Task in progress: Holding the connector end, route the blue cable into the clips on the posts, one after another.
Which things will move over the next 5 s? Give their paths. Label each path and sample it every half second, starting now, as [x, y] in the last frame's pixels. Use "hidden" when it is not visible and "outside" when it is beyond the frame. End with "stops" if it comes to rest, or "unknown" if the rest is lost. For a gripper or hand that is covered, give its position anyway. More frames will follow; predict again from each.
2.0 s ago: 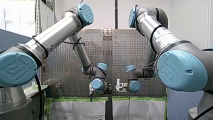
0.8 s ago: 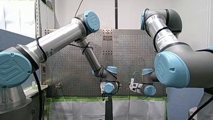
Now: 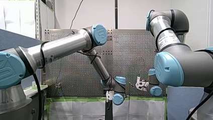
robot's left gripper: [124, 93] [124, 95] [125, 88] [126, 89] [127, 86] [126, 90] [130, 90] [130, 89] stops
robot's right gripper: [144, 84] [148, 92] [148, 91] [149, 87] [149, 88] [150, 92] [151, 92] [150, 90] [149, 88] [146, 88] [146, 82]

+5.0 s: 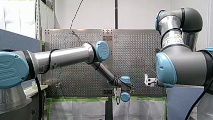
robot's left gripper: [129, 87] [129, 87] [129, 87] [129, 85] [128, 87] [128, 85] [127, 86] [127, 83] [125, 84] stops

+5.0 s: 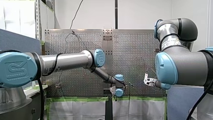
robot's left gripper: [124, 84] [126, 87] [128, 88] [128, 88] [129, 88] [131, 87] [132, 87] [133, 87] [133, 87] [135, 81] [136, 74]

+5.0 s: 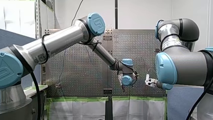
blue cable: [102, 78] [102, 79] [102, 79] [102, 79] [102, 79] [102, 79] [102, 79] [103, 78] [105, 75] [106, 73] [106, 73]
robot's left gripper: [136, 74] [133, 67] [130, 64] [126, 61] [121, 57] [113, 52] [110, 50] [107, 63] [101, 74] [97, 78] [96, 79]
robot's right gripper: [147, 82] [147, 82] [147, 83] [147, 83] [147, 83] [147, 83] [147, 83] [147, 83] [149, 79] [149, 70] [146, 67]

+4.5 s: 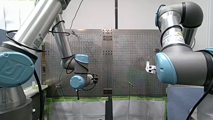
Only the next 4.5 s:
robot's right gripper: [149, 70] [146, 67] stops

